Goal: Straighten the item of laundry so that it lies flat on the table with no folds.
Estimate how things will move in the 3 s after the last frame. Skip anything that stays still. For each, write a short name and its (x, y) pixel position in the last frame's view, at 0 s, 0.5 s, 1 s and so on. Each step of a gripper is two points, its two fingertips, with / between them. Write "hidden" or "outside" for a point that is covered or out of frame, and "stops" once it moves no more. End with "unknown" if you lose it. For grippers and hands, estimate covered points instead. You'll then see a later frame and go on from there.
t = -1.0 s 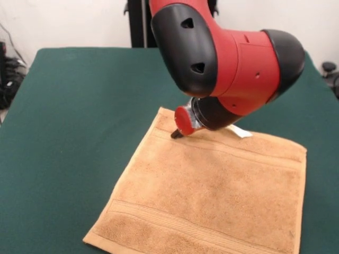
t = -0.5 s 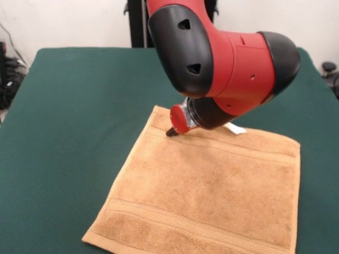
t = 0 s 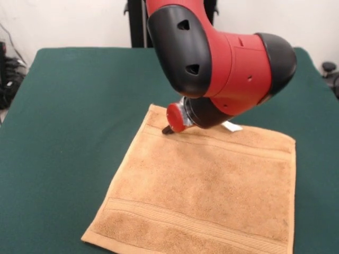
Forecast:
orange towel: (204, 190) (201, 188) (198, 184) stops
black two-finger gripper: (163, 131)/(164, 133) (155, 126)/(157, 129) (149, 120)/(151, 122) (141, 112)/(143, 115) (136, 108)/(138, 111) (140, 90)/(146, 91) (142, 68)/(151, 68)

